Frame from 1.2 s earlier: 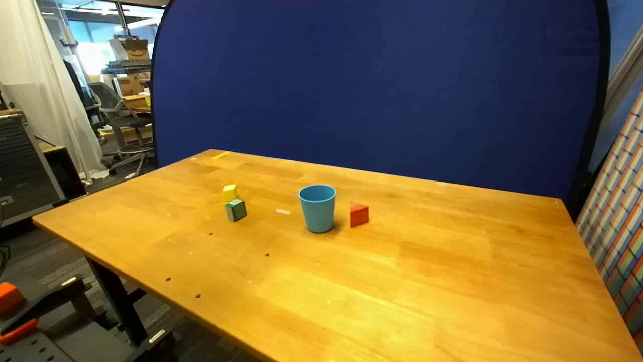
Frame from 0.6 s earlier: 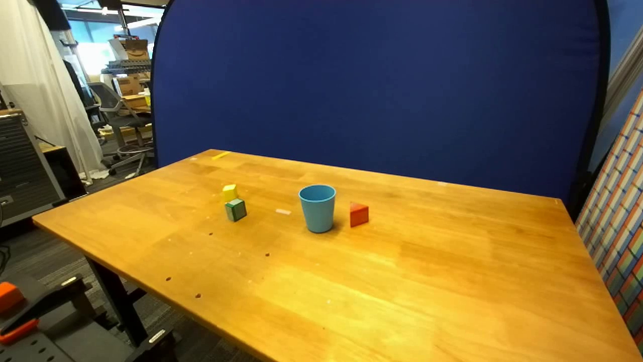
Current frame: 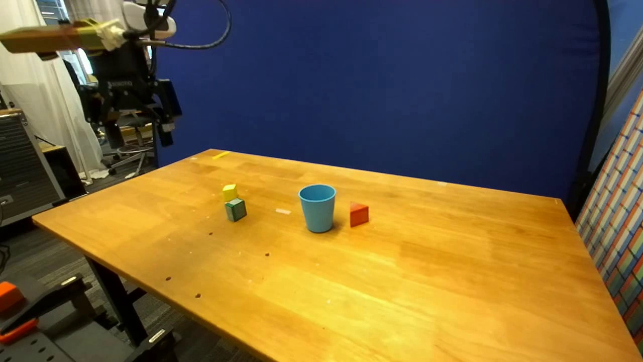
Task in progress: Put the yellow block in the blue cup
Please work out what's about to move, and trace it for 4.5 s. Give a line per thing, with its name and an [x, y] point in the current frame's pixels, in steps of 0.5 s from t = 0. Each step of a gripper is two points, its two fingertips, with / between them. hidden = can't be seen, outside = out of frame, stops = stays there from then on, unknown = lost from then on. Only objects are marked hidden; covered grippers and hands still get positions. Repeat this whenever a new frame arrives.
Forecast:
yellow block: [230, 193] [230, 193] [230, 193] [230, 193] [230, 193] [230, 193] [257, 171] [291, 157] hidden hidden
gripper: [167, 146]/[121, 148] [203, 175]/[162, 179] [235, 185]/[200, 192] [248, 196]/[216, 203] [251, 195]/[219, 203] [240, 196]/[223, 201] [264, 175]/[252, 179] [308, 151]/[295, 156] [317, 176]/[304, 181] [326, 178]/[296, 188]

